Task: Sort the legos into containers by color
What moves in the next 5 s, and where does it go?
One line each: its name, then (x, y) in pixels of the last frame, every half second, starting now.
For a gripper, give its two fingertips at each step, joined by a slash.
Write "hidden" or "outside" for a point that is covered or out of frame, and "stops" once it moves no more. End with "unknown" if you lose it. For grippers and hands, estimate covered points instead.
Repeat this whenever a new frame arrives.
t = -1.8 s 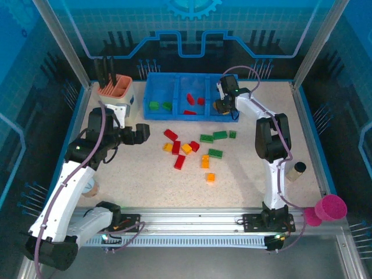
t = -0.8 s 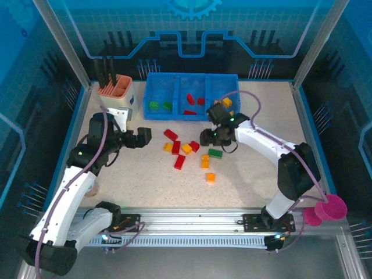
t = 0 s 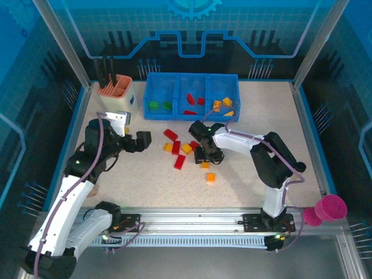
long yellow lego brick: (205, 161) (209, 153) (216, 105) hidden hidden hidden hidden (218, 94) stops
robot's left gripper: (129, 130)/(149, 133) (129, 130)/(149, 133) (128, 130)/(149, 133) (126, 130)/(147, 133) (127, 130)/(148, 133) (128, 129)/(148, 132) (125, 127)/(146, 131) (123, 128)/(145, 132) (124, 128)/(145, 133) (122, 128)/(143, 132) (117, 127)/(140, 130)
robot's right gripper: (201, 162)/(212, 161) (205, 155)/(210, 153) (217, 104)/(223, 103) (219, 93)/(224, 92) (215, 93)/(222, 92) (216, 97)/(226, 97) (208, 152)/(221, 151) (206, 174)/(220, 175) (209, 179)/(215, 179) (221, 123)/(227, 123) (220, 99)/(226, 99)

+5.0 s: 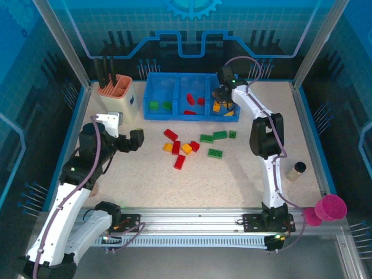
robot's right gripper: (220, 99)/(226, 99) (222, 107)/(229, 107) (219, 111)/(228, 110) (188, 122)/(198, 115) (166, 147)/(170, 136) (168, 153)/(171, 141) (167, 155)/(170, 144) (166, 152)/(167, 147) (176, 128)/(179, 124) (211, 94)/(216, 91) (222, 96)/(227, 94)

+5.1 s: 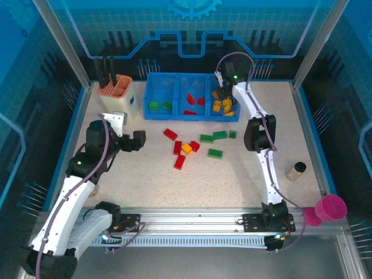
small yellow lego brick: (187, 149) (187, 149) (187, 149) (187, 149) (187, 149) (187, 149) (188, 150) (188, 150) (204, 131) (220, 110) (223, 110)
long red lego brick: (177, 148) (177, 148) (177, 148) (177, 148) (177, 148) (177, 148) (176, 147) (172, 144) (171, 143) (171, 143) hidden
robot's left gripper: (119, 129)/(142, 132) (122, 129)/(143, 132) (122, 129)/(143, 132) (123, 129)/(145, 133) (123, 129)/(145, 133) (123, 129)/(144, 133) (123, 129)/(144, 133) (122, 129)/(144, 133) (123, 130)/(145, 133) (131, 136)/(151, 136) (149, 144)/(169, 144)
robot's right gripper: (222, 96)/(227, 94) (220, 97)/(227, 94) (204, 99)/(213, 95) (189, 149)/(199, 148) (183, 154)/(193, 153) (183, 151)/(194, 148) (182, 150)/(191, 146) (184, 149)/(189, 146) (195, 136)/(200, 133) (221, 105)/(226, 103) (216, 100)/(224, 97)

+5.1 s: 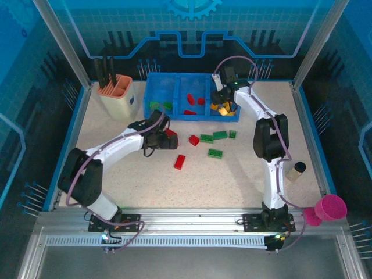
long red lego brick: hidden (171, 143) (171, 143) (171, 143) hidden hidden (194, 101) (195, 105) stops
robot's left gripper: (153, 143)/(173, 144) (164, 139)/(183, 140) (165, 144)/(182, 144) (167, 144)/(178, 144) (178, 109)/(191, 110) (184, 94)/(195, 94) (184, 92)/(197, 92) (181, 81)/(197, 82) (176, 118)/(191, 128) (185, 132)/(199, 143) (190, 137)/(202, 147)
robot's right gripper: (215, 100)/(223, 97) (211, 96)/(224, 92) (216, 108)/(231, 103) (220, 121)/(235, 117) (220, 133)/(235, 130) (218, 136)/(233, 134) (214, 142)/(229, 140) (213, 137)/(227, 134) (215, 132)/(230, 128) (217, 132)/(233, 129) (219, 134)/(235, 130)

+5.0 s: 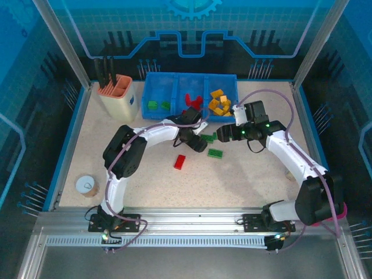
robot's left gripper: (190, 137)/(202, 147) (193, 139)/(199, 144) (187, 107)/(194, 111) (188, 89)/(195, 90) (186, 86)/(197, 88) (174, 82)/(189, 84) (161, 122)/(177, 118) (165, 135)/(177, 127) (166, 139)/(175, 133) (167, 139)/(171, 136) (180, 100)/(186, 99)
robot's right gripper: (219, 134)/(235, 130) (220, 134)/(237, 131) (219, 135)/(236, 132) (222, 130)/(240, 126) (220, 126)/(238, 122) (217, 127)/(235, 123) (217, 129)/(235, 124) (218, 131)/(236, 126) (218, 132)/(236, 127) (218, 133)/(235, 128) (217, 137)/(235, 132)

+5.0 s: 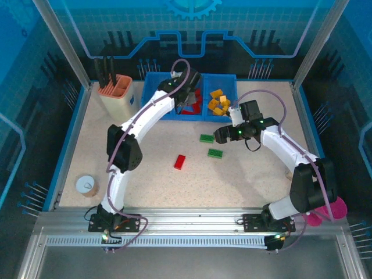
robot's left gripper: (180, 100)/(186, 99) (178, 94)/(184, 94) (180, 86)/(186, 85) (183, 88)/(191, 87) (181, 85)/(191, 86) (168, 109)/(183, 112) (170, 154)/(184, 157) (176, 163)/(185, 165) (179, 156)/(184, 157) (190, 106)/(196, 106) (187, 102)/(193, 102)
robot's right gripper: (217, 137)/(235, 132) (217, 136)/(234, 132) (216, 135)/(233, 131) (215, 135)/(232, 131) (214, 131)/(231, 127) (214, 128)/(231, 123) (214, 128)/(231, 122) (216, 128)/(234, 122) (218, 130)/(236, 124) (222, 134)/(240, 128) (221, 134)/(238, 129)

